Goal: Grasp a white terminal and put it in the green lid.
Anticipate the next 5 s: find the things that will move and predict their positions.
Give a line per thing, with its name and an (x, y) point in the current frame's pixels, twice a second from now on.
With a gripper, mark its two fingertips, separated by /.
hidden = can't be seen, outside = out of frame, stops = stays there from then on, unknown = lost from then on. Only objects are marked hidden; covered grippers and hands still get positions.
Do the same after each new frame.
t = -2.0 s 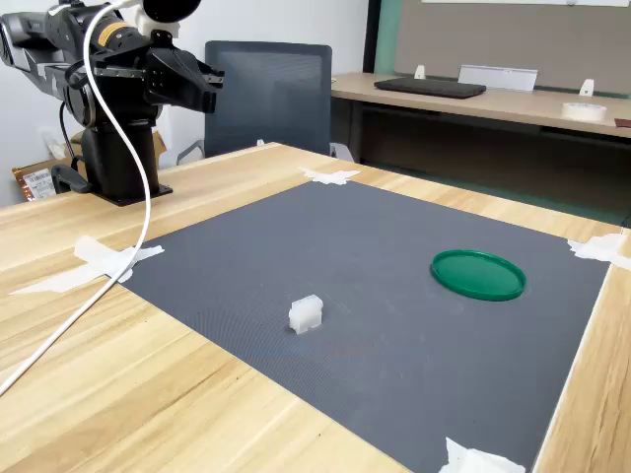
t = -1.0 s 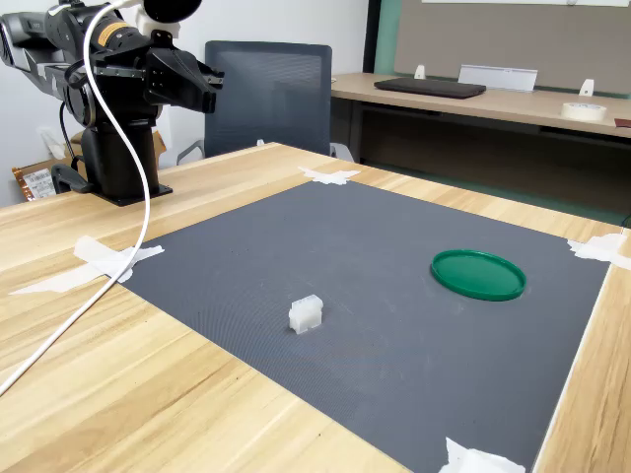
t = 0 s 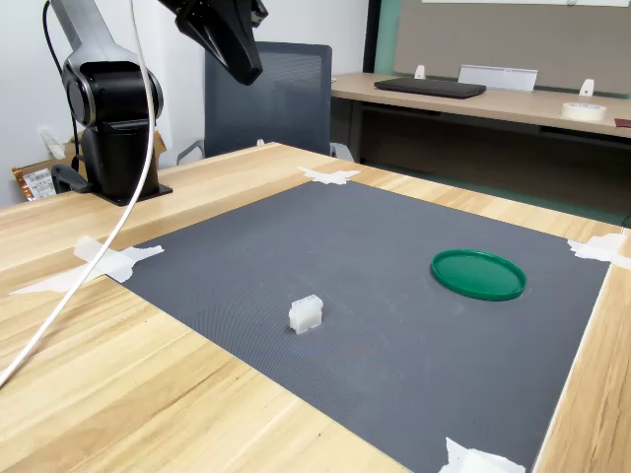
white plastic terminal: (306, 313) (306, 313) (306, 313) (306, 313) (306, 313) (306, 313) (306, 313) hidden hidden hidden (331, 274)
gripper: (252, 80)/(252, 80) (259, 114)/(259, 114) (257, 150)/(257, 150) (322, 118)/(322, 118) (263, 194)/(259, 208) (283, 237)/(279, 283) (302, 273)/(311, 321) (307, 291)/(315, 344) (300, 297)/(307, 351) (297, 298)/(301, 334) (305, 295)/(306, 303)

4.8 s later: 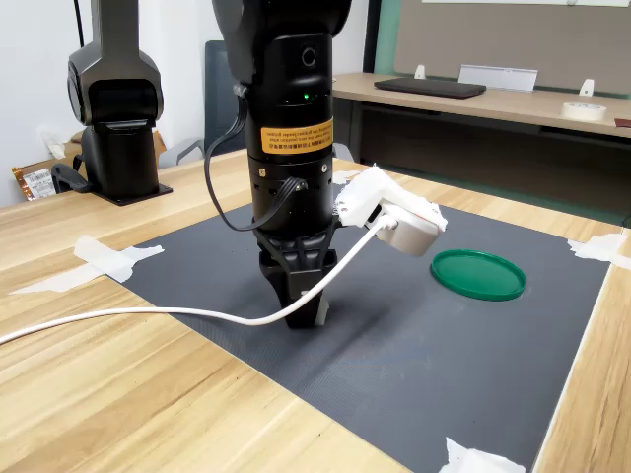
white plastic terminal: (313, 309) (359, 220) (405, 225) (452, 230) (471, 247) (473, 258) stops
gripper: (299, 308)/(301, 323) (342, 230)/(344, 235) (442, 153)/(447, 155) (462, 210)/(468, 215) (461, 250)/(466, 256) (457, 244)/(481, 271) (476, 193)/(507, 210) (421, 90)/(438, 83) outside (261, 53)/(261, 53) (228, 76)/(228, 76)

